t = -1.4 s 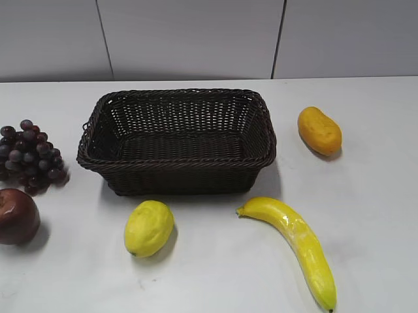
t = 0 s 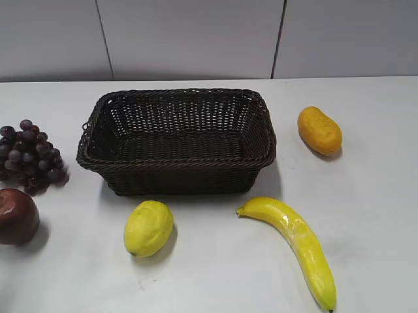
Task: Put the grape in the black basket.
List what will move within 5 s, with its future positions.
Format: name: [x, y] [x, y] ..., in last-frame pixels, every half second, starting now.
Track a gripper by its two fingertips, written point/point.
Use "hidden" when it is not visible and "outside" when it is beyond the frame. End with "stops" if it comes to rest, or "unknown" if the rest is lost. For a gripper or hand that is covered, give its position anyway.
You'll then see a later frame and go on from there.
bunch of dark purple grapes: [31, 157] [31, 157] [32, 156] [37, 151] [38, 156] [34, 139] [22, 77] [31, 24] [144, 39] [163, 97] [173, 130]
robot's left gripper: outside outside outside [2, 144]/[27, 158] [22, 164]/[43, 172] [26, 169]/[42, 175] [11, 115]/[27, 119] outside [151, 3]/[168, 2] [173, 115]/[187, 118] [168, 115]/[192, 121]

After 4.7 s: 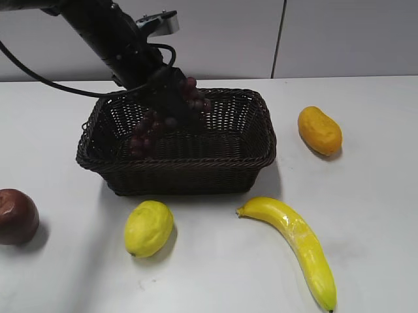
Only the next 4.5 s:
bunch of dark purple grapes: [170, 119] [175, 136] stops
robot's left gripper: [173, 121]/[186, 125] [168, 96]/[193, 102] outside outside outside outside stops

